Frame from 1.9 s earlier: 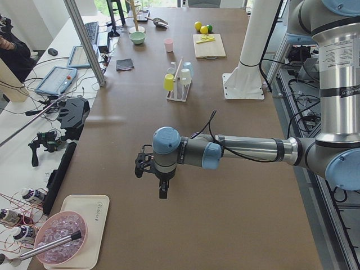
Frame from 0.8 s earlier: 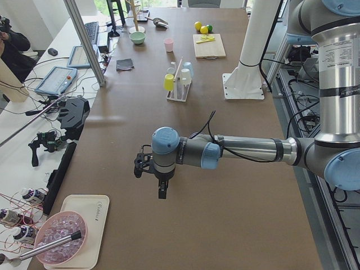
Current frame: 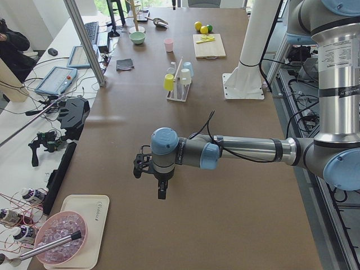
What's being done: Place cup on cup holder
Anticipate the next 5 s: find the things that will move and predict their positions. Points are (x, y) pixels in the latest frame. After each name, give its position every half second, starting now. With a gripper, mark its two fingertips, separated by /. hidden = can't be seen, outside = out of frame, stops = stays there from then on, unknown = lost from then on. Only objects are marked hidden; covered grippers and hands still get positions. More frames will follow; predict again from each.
robot's left gripper: (162, 195)/(165, 175) (162, 195)/(164, 176) (156, 193)/(159, 173) (144, 181)/(148, 164) (131, 166)/(137, 151) (131, 157)/(138, 143) (139, 154)/(144, 141) (146, 155)/(150, 142) (152, 158)/(155, 144) (155, 158)/(158, 144) (159, 160)/(163, 146)
robot's right gripper: (174, 12)/(173, 7) (168, 20)/(166, 15) (166, 26)/(162, 20) (164, 32)/(157, 26) (166, 41)/(156, 37) (168, 44)/(157, 43) (170, 47)/(160, 47) (173, 49)/(163, 49) stops

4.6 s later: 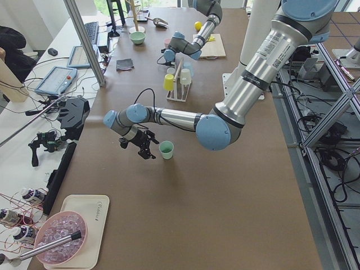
green cup: (166, 150) (166, 150) (166, 150) (167, 150) (167, 150) (167, 150) (167, 146) (168, 138) (169, 130) (162, 124) (151, 120)
pink cup: (169, 45) hidden hidden hidden hidden hidden hidden hidden (165, 28) stops
robot's left gripper: (155, 158)/(158, 145) (160, 160)/(163, 146) (162, 160)/(166, 147) (165, 160)/(169, 146) (166, 160)/(170, 146) (166, 159)/(170, 147) (167, 158)/(170, 148) (167, 152)/(171, 141) (167, 138)/(172, 128) (161, 139)/(168, 130) (144, 134)/(151, 126)
robot's right gripper: (176, 50)/(166, 50) (175, 49)/(165, 49) (174, 47)/(164, 48) (175, 47)/(164, 47) (174, 46)/(164, 46) (174, 45)/(164, 45) (172, 44)/(164, 44) (170, 39)/(162, 39) (170, 29)/(162, 28) stops

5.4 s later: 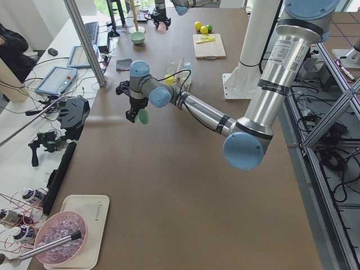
green cup: (142, 116) (151, 95) (159, 73) (168, 58) (178, 62) (188, 66) (186, 66) (185, 65) stops
pink cup: (162, 28) (162, 29) (162, 30) (162, 32) (163, 34) (163, 37) (164, 38) (165, 39) (165, 40) (164, 42) (167, 46)
robot's left gripper: (133, 121)/(141, 114) (133, 97)/(141, 90) (149, 72)/(156, 65) (164, 61)/(171, 53) (180, 68)/(186, 60) (183, 70)/(188, 63) (181, 68)/(187, 61) (180, 69)/(185, 62) (178, 70)/(183, 63) stops
robot's right gripper: (167, 32)/(160, 30) (167, 36)/(160, 35) (166, 36)/(159, 35) (166, 36)/(158, 34) (168, 40)/(160, 39) (166, 43)/(158, 41) (165, 42)/(157, 40) (168, 44)/(159, 41) (168, 46)/(159, 44) (166, 46)/(158, 45) (169, 48)/(161, 47)

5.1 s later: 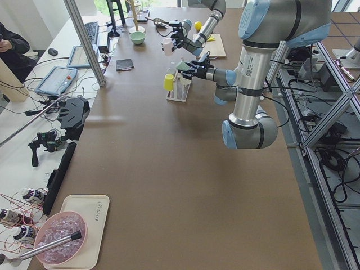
green cup: (183, 67) (182, 68) (182, 68) (181, 69) (181, 71) (181, 73) (182, 78) (183, 84) stops
pink cup: (168, 47) (171, 53) (172, 55) (172, 58) (172, 58) (172, 59) (173, 62) (174, 66) stops
robot's left gripper: (178, 71)/(183, 65) (177, 71)/(182, 65) (175, 71)/(180, 65) (175, 73)/(180, 66) (176, 75)/(181, 68) (176, 76)/(181, 70) (176, 78)/(182, 70) (176, 78)/(182, 70) (167, 71)/(174, 62) (145, 62)/(154, 56) (112, 88)/(122, 84)
robot's right gripper: (171, 50)/(162, 49) (176, 57)/(167, 56) (176, 60)/(167, 58) (175, 62)/(166, 60) (175, 63)/(166, 60) (175, 62)/(166, 60) (176, 62)/(165, 59) (176, 62)/(165, 59) (171, 59)/(160, 55) (163, 59)/(151, 55) (155, 57)/(146, 54)

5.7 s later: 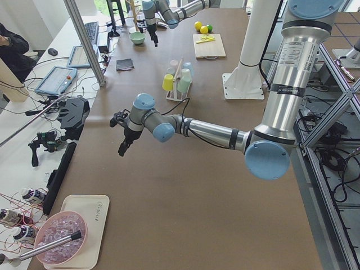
robot's left gripper: (120, 153)/(129, 142) (137, 181)/(139, 165) (157, 196)/(157, 176) (168, 210)/(168, 189) (161, 208)/(161, 187) (155, 199)/(154, 179) (157, 200)/(156, 180) (158, 202)/(157, 181) stops
robot's right gripper: (156, 48)/(152, 42) (158, 33)/(157, 26) (171, 17)/(171, 12) (181, 8)/(181, 4) stops

